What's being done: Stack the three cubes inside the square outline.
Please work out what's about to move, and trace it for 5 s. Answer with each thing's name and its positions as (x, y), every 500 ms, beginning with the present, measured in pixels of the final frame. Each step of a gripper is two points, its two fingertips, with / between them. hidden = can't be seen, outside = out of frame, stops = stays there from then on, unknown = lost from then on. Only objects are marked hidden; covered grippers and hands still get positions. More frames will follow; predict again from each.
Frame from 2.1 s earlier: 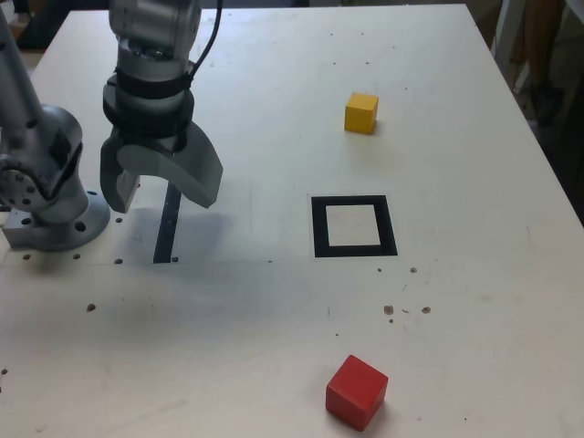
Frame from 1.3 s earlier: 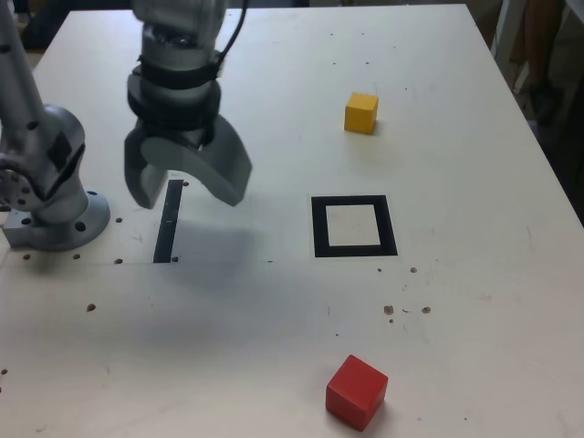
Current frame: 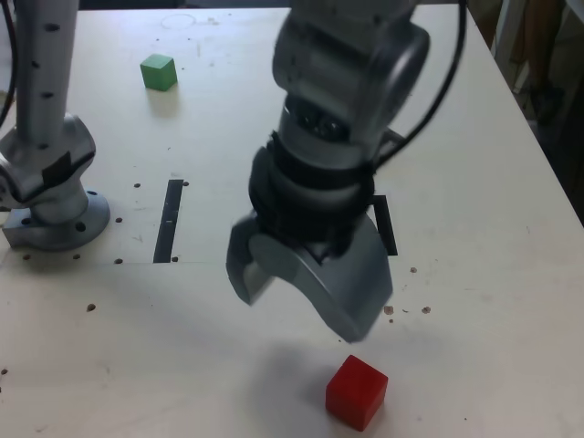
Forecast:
red cube: (357, 392) (357, 392) (357, 392) (352, 389) (347, 387) (341, 328) (335, 255) (328, 183) (335, 196) (346, 211) (350, 210)
gripper: (355, 345)/(267, 284) (384, 407)/(295, 339) outside/(308, 381) (349, 411)/(319, 388) (347, 411)/(321, 390) (333, 347)/(306, 329) (334, 223)/(306, 213) (338, 197)/(312, 191) (344, 209)/(320, 204) (356, 225)/(332, 220) (360, 224)/(336, 219)

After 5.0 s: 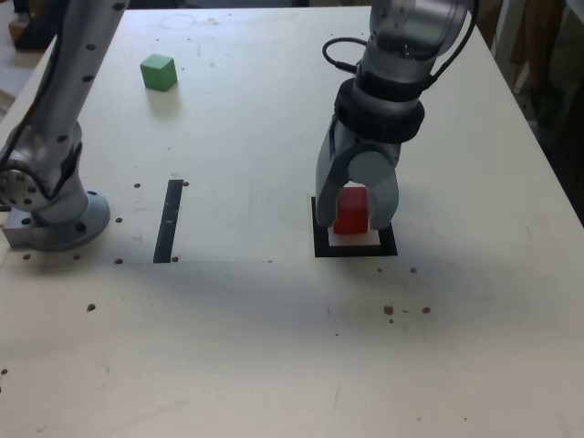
yellow cube: hidden hidden hidden (361, 113) (361, 113) (361, 113) (360, 114) (354, 113) (351, 105) (345, 116) (347, 142)
gripper: (360, 224)/(336, 219) (412, 229)/(335, 213) (400, 186)/(322, 169) (374, 127)/(304, 105) (376, 122)/(314, 97) (388, 119)/(333, 97) (373, 134)/(336, 118) (356, 128)/(341, 122) (353, 123)/(337, 117) (347, 132)/(329, 126) (348, 169)/(328, 163)

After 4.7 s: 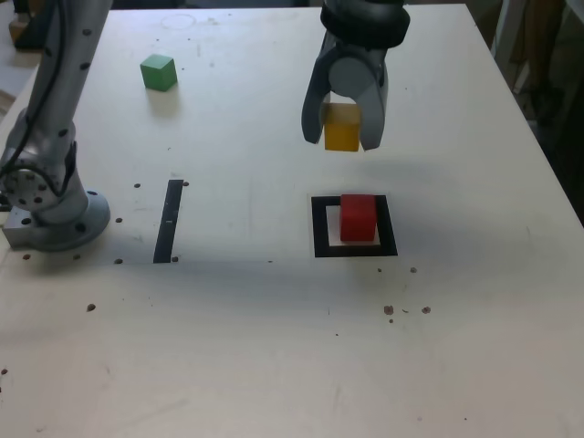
yellow cube: (342, 127) (351, 152) (360, 177) (362, 187) (361, 190) stops
gripper: (346, 145)/(326, 139) (353, 179)/(332, 173) (362, 205)/(342, 199) (365, 206)/(344, 200) (412, 217)/(341, 196) (413, 217)/(334, 193) (363, 148)/(284, 125) (307, 98)/(233, 81) (254, 55)/(188, 49) (210, 40)/(155, 40) (183, 59)/(135, 58)

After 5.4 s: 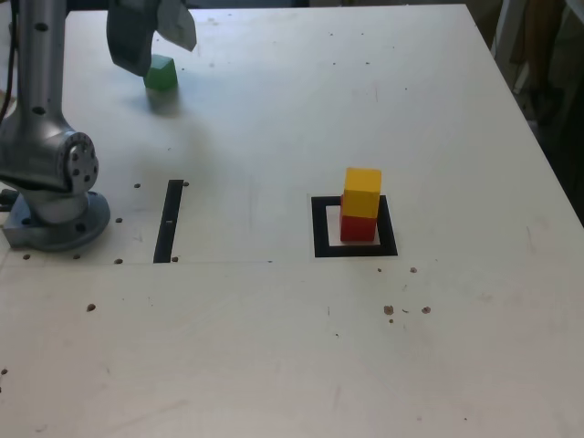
green cube: (159, 72) (159, 72) (157, 74) (153, 77) (151, 78) (163, 69) (193, 55) (237, 60) (287, 74) (330, 100) (349, 123)
gripper: (178, 72)/(133, 71) (175, 75)/(135, 74) (168, 83)/(140, 81) (154, 82)/(139, 81) (154, 81)/(140, 80) (166, 70)/(151, 70) (197, 62)/(179, 60) (245, 71)/(225, 67) (298, 79)/(275, 75) (345, 111)/(320, 107) (361, 130)/(335, 124)

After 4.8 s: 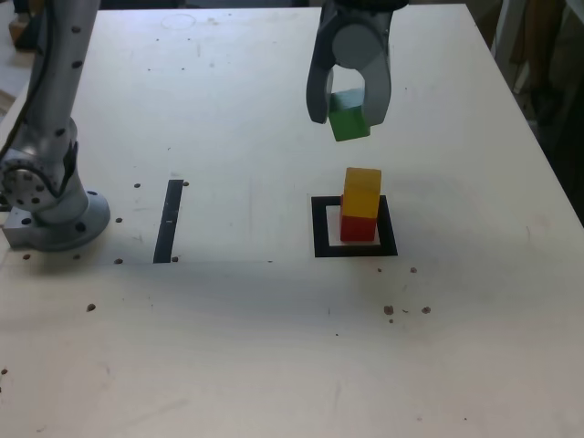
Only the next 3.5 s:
green cube: (348, 115) (352, 135) (355, 151) (361, 156) (363, 163) stops
gripper: (359, 124)/(333, 118) (363, 145)/(337, 139) (366, 160)/(339, 153) (415, 173)/(339, 153) (422, 167)/(335, 145) (355, 119)/(264, 101) (242, 136)/(155, 116) (201, 193)/(120, 177)

